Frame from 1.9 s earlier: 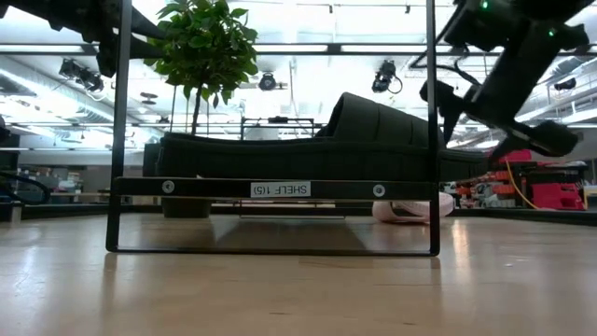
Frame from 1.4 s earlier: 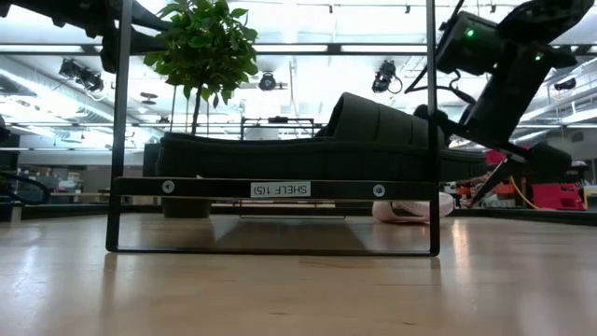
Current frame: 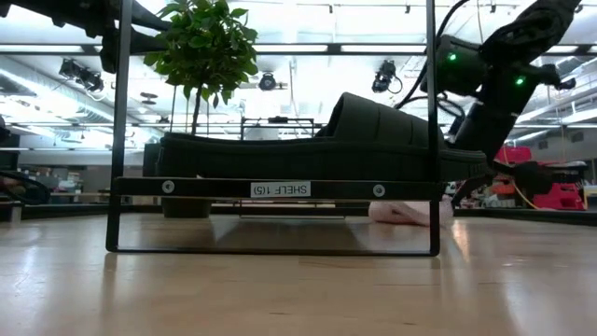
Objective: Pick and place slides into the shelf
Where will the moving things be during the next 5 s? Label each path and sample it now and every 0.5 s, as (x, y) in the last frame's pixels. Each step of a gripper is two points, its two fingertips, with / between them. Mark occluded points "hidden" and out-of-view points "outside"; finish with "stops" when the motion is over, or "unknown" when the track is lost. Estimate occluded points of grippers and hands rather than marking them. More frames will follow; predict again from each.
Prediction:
pink slide sandal: (410, 205) (424, 175) (414, 56) (382, 13) (359, 9) (335, 5) (323, 3) (326, 7) (329, 30) (322, 40) (309, 42)
robot's left gripper: (168, 49)/(169, 31) (168, 49)/(169, 32) (172, 37)/(171, 21) (206, 14)/(202, 10) (238, 1)/(237, 13) (272, 5)/(270, 25) outside/(283, 11) outside/(284, 11) outside outside outside/(303, 4)
robot's right gripper: (443, 208)/(450, 211) (452, 148)/(456, 151) (453, 21)/(455, 24) outside outside outside outside outside outside (347, 2)/(349, 4) (326, 0)/(328, 3)

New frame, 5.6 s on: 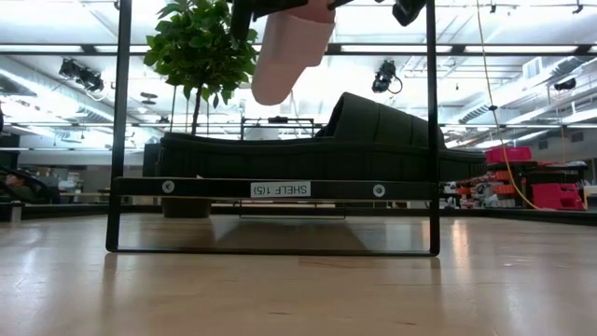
pink slide sandal: (294, 45) (291, 54) (287, 63) (287, 34) (321, 9) (318, 32) (300, 56) (281, 77) (307, 89) (334, 101) (321, 124)
robot's left gripper: outside outside outside outside outside outside (230, 61)/(232, 56) (212, 75)/(214, 69) (238, 75)/(240, 69) (265, 79)/(268, 74) (261, 89)/(264, 85)
robot's right gripper: (325, 1)/(327, 4) (326, 5)/(328, 7) outside/(333, 16) outside outside/(428, 11) (428, 18)/(443, 31) (428, 20)/(444, 34) (427, 19)/(445, 34) (427, 22)/(445, 34) (435, 21)/(451, 31) (435, 22)/(451, 32)

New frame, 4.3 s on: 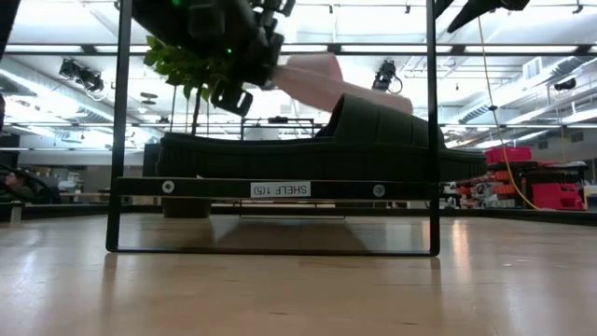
pink slide sandal: (340, 92) (326, 115) (316, 131) (311, 135) (309, 136) (302, 141) (299, 150) (296, 158) (294, 165) hidden hidden
robot's left gripper: (268, 74)/(270, 69) (263, 86)/(265, 81) (259, 95)/(263, 91) (257, 98)/(260, 94) (255, 100)/(258, 96) (251, 103)/(259, 96) (249, 107)/(265, 92) (253, 114)/(268, 103) (236, 140)/(250, 131) (226, 148)/(240, 139) (230, 107)/(243, 98)

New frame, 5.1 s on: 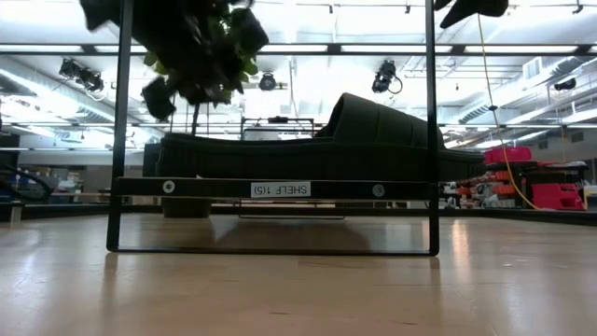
robot's left gripper: (230, 97)/(241, 89) (239, 75)/(239, 75) (290, 55)/(290, 55) (261, 51)/(261, 51) (209, 57)/(209, 57) (173, 61)/(173, 61) (164, 58)/(163, 55) (158, 39)/(158, 39) (166, 58)/(165, 57) (162, 57)/(162, 57) (162, 81)/(162, 81)
robot's right gripper: (434, 11)/(441, 28) outside outside (413, 2)/(412, 3) (368, 30)/(368, 31) (365, 45)/(365, 45) (390, 94)/(389, 94) (370, 76)/(369, 77) (331, 56)/(331, 56) (331, 56)/(331, 56) (340, 84)/(340, 84)

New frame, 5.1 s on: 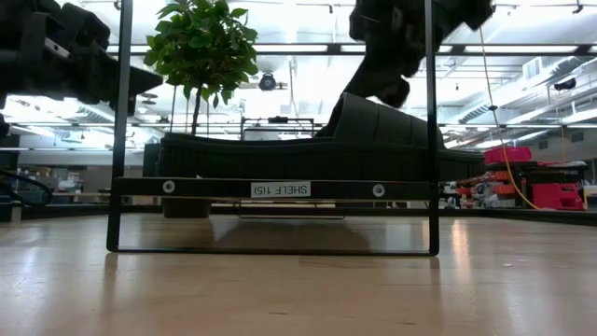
robot's left gripper: (161, 83)/(161, 83) (156, 108)/(156, 108) (158, 117)/(158, 116) stops
robot's right gripper: (343, 96)/(343, 96) (370, 81)/(370, 81) (433, 77)/(433, 77) (451, 95)/(451, 95) (456, 89)/(456, 89) (473, 94)/(473, 94) (476, 81)/(476, 81) (482, 72)/(482, 72) (479, 81)/(478, 81) stops

